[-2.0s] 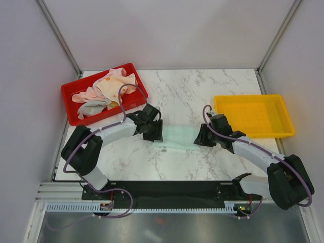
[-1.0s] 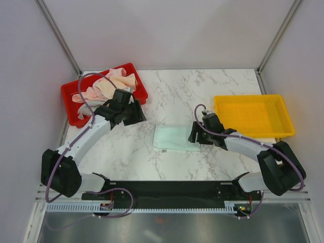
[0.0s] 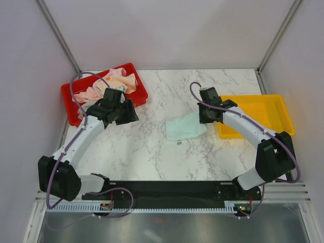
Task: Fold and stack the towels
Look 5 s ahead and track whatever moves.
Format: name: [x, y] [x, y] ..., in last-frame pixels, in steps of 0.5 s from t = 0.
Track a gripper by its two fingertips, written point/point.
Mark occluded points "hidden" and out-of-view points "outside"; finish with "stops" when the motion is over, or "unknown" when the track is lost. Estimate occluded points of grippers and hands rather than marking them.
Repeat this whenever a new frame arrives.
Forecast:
mint green towel: [186, 127] [207, 118] [216, 115] [226, 112] [235, 113] [240, 114] stops
orange fox-print towel: [117, 89] [117, 89] [117, 89] [117, 89] [117, 89] [117, 89] [117, 89] [117, 89] [117, 89] [119, 88] [124, 72]
robot's left gripper: [129, 121]/[138, 119] [130, 122]/[139, 120] [131, 123]/[140, 121] [132, 122]/[141, 120] [132, 122]/[141, 120] [132, 120]/[142, 118] [127, 105]/[137, 102] [97, 96]/[106, 90] [101, 93]/[109, 88] [107, 90]/[107, 89] [124, 56]/[124, 56]
robot's right gripper: [202, 121]/[202, 121] [227, 112]/[227, 112] [243, 107]/[243, 107] [249, 106]/[249, 106] [253, 108]/[253, 108] [253, 109]/[257, 109] [260, 92]/[272, 94] [211, 84]/[222, 87] [203, 89]/[213, 92] [203, 90]/[213, 92] [202, 101]/[212, 103]

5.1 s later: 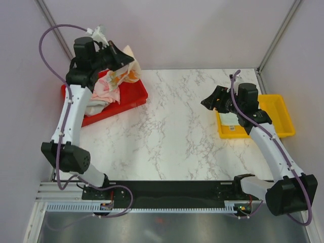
orange fox-print towel: [125, 69] [178, 158] [178, 162] [178, 161] [177, 144] [174, 134] [175, 154] stops
robot's left gripper: [133, 59]/[133, 59] [148, 144]/[150, 144] [144, 149]/[152, 147] [150, 153]/[158, 151] [163, 115]/[163, 115] [151, 157]/[151, 157] [149, 139]/[158, 138] [146, 136]/[152, 134] [151, 135]/[155, 134] [155, 134]/[155, 134] [151, 133]/[151, 133]
robot's right gripper: [202, 102]/[212, 104] [202, 117]/[212, 118] [189, 143]/[199, 143] [188, 148]/[196, 148] [185, 107]/[185, 107] [195, 155]/[196, 155] [192, 138]/[197, 139] [192, 139]/[197, 139] [192, 136]/[198, 136] [195, 137]/[195, 137] [197, 136]/[197, 136]

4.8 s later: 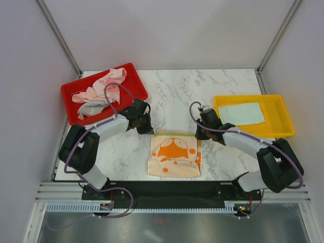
orange fox-print towel: [175, 154] [175, 154] [181, 133] [186, 111] [183, 122] [181, 117] [180, 116] [181, 124] [181, 127] stops
robot's left gripper: [153, 133]/[153, 133] [152, 133]/[152, 133] [151, 117]/[151, 117] [146, 90]/[146, 90] [153, 67]/[153, 67] [156, 74]/[156, 74] [158, 80]/[158, 80] [160, 99]/[160, 99] [161, 121]/[161, 121] [161, 127]/[161, 127] [161, 136]/[161, 136]
robot's right gripper: [196, 136]/[196, 136] [197, 132]/[197, 132] [210, 113]/[210, 113] [222, 79]/[222, 79] [203, 62]/[203, 62] [195, 75]/[195, 75] [198, 77]/[198, 77] [204, 98]/[204, 98] [199, 118]/[199, 118] [203, 121]/[203, 121] [204, 132]/[204, 132]

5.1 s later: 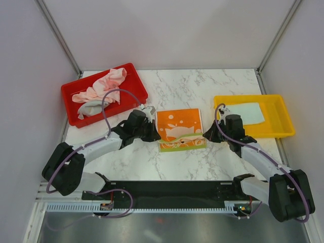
robot's left gripper: [160, 137]/[160, 137] [160, 142]/[160, 142] [161, 145]/[166, 145] [157, 129]/[163, 128] [160, 115]/[164, 114] [161, 115]/[165, 114] [161, 114]/[166, 113] [159, 107]/[166, 106] [159, 111]/[165, 112] [159, 112]/[165, 113] [160, 114]/[161, 114]
robot's right gripper: [204, 135]/[204, 135] [205, 137]/[206, 138] [206, 130]/[209, 131] [200, 146]/[204, 146] [198, 150]/[202, 151] [196, 111]/[197, 111] [198, 115]/[200, 115] [197, 105]/[204, 105] [198, 112]/[203, 111] [198, 114]/[202, 113] [200, 113]/[200, 113]

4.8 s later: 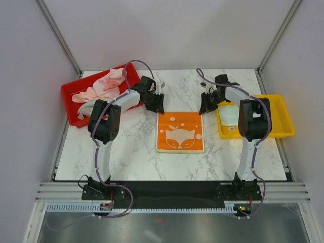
orange fox-print towel: [180, 133] [181, 132] [183, 129] [183, 134] [183, 136] [183, 137] [184, 137] [180, 139] [177, 141] stops
robot's left gripper: [159, 112]/[164, 113] [160, 113]/[160, 113] [163, 114]/[163, 114] [161, 128]/[161, 128] [161, 135]/[161, 135] [161, 139]/[161, 139] [157, 140]/[163, 141] [161, 146]/[167, 146] [153, 145]/[159, 145] [158, 136]/[164, 136] [156, 138]/[162, 137]
robot's right gripper: [200, 114]/[201, 114] [200, 112]/[200, 112] [205, 115]/[205, 115] [206, 124]/[206, 124] [207, 135]/[207, 135] [206, 138]/[206, 138] [208, 133]/[213, 134] [202, 142]/[205, 143] [200, 143]/[206, 145] [194, 142]/[204, 144] [192, 141]/[200, 142]

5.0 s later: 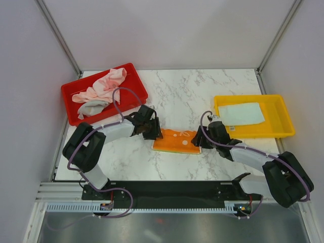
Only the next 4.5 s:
orange fox-print towel: [177, 141] [180, 137] [192, 128] [218, 117] [227, 110] [231, 109] [235, 109] [238, 110] [240, 110] [241, 111]
robot's left gripper: [156, 138]/[162, 137] [156, 139]/[162, 138] [142, 113]/[151, 111] [142, 122]/[151, 120] [141, 124]/[150, 123] [139, 123]/[149, 122] [138, 122]/[149, 121] [137, 120]/[147, 119] [135, 118]/[146, 117] [104, 82]/[115, 78]
robot's right gripper: [192, 141]/[199, 142] [197, 141]/[197, 141] [208, 121]/[208, 121] [236, 110]/[236, 110] [247, 102]/[247, 102] [251, 104]/[251, 104] [255, 103]/[255, 103] [258, 101]/[258, 101] [252, 100]/[267, 99] [213, 91]/[231, 92]

